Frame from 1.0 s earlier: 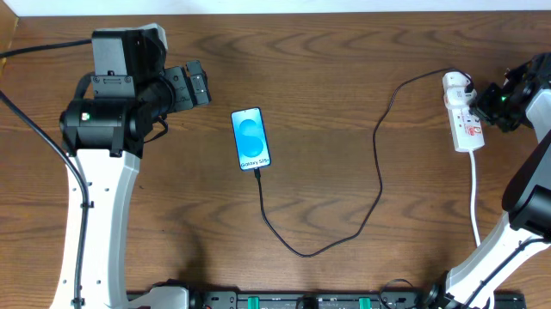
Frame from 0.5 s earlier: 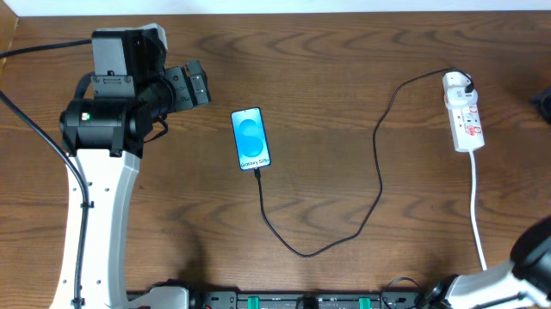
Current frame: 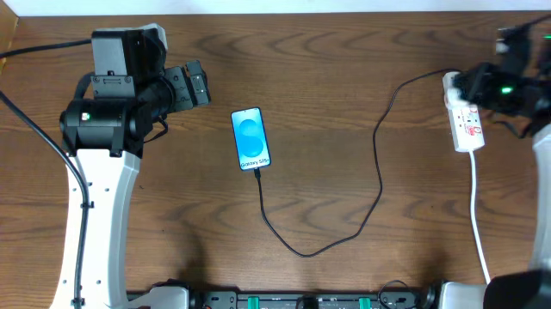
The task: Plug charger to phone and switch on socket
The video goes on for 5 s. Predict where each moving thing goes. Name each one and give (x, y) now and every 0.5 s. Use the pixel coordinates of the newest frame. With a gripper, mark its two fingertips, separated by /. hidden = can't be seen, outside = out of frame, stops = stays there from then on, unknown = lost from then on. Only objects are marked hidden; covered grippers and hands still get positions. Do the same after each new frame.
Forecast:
robot's left gripper: (161, 82)/(208, 74) (161, 82)/(208, 74) (161, 82)/(208, 74) (161, 82)/(208, 74) (161, 82)/(208, 74) (161, 82)/(208, 74) (161, 82)/(208, 74) (161, 82)/(208, 74) (161, 91)/(209, 83) (148, 93)/(199, 87) (154, 131)/(202, 129)
robot's right gripper: (448, 81)/(448, 81) (389, 125)/(433, 124) (390, 127)/(435, 126) (396, 97)/(444, 89) (416, 122)/(472, 110) (409, 163)/(462, 154) (403, 175)/(452, 167) stops

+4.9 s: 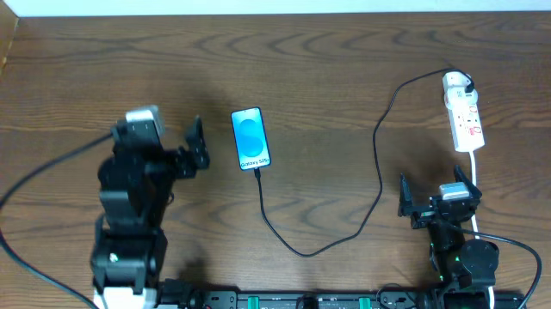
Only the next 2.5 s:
robot's left gripper: (152, 121)/(201, 119) (160, 159)/(205, 159) (160, 173)/(204, 173) stops

